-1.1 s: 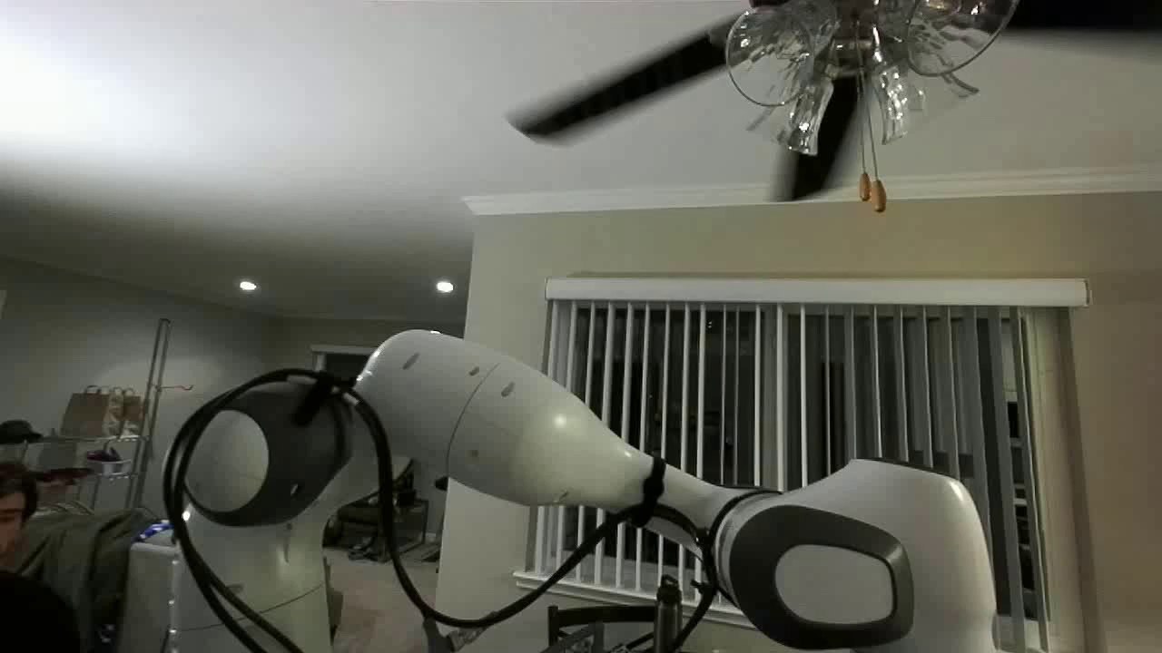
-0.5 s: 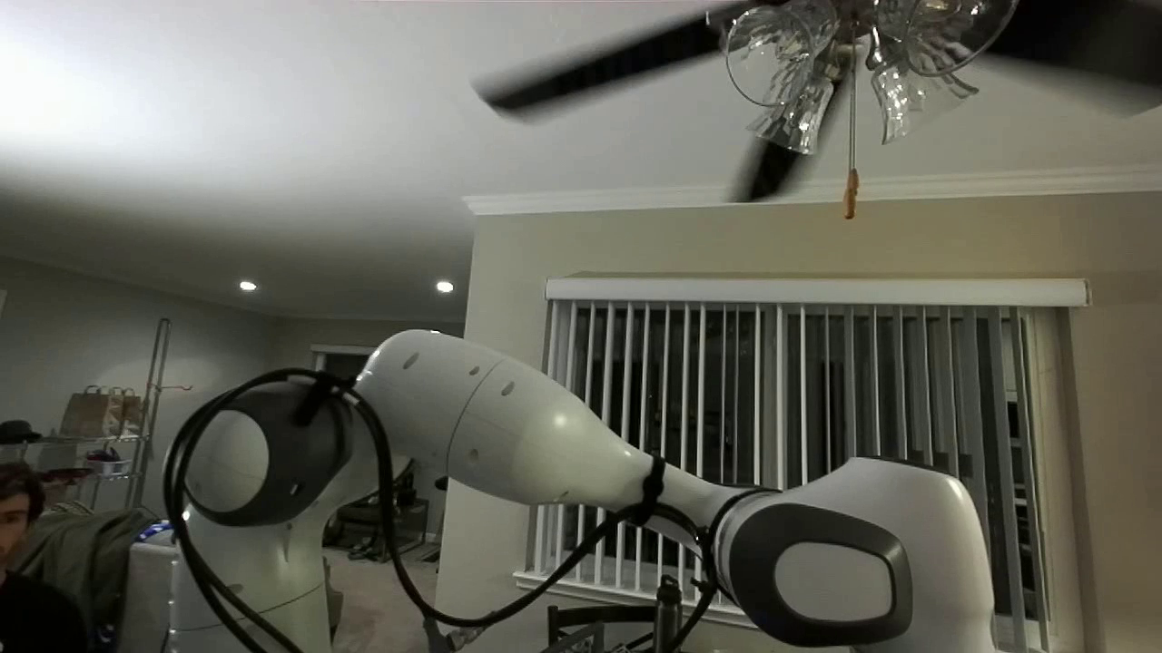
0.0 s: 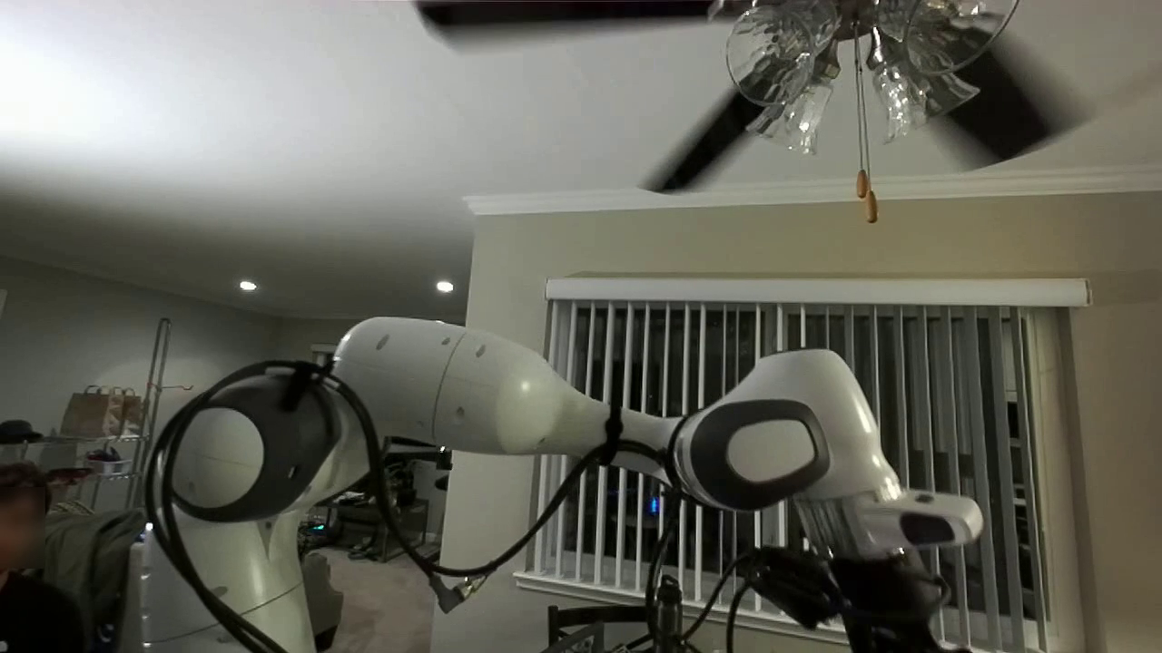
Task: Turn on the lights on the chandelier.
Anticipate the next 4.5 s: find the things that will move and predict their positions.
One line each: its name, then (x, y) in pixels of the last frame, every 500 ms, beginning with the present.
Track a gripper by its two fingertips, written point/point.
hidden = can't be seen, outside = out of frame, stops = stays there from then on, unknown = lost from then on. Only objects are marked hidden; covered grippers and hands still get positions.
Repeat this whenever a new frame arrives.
gripper: outside (947, 531)/(892, 511) (897, 370)/(852, 367) (869, 353)/(828, 353) (867, 333)/(826, 336) (842, 259)/(803, 276) (869, 213)/(830, 242) (874, 211)/(835, 241) (887, 207)/(850, 236) (891, 211)/(872, 225)

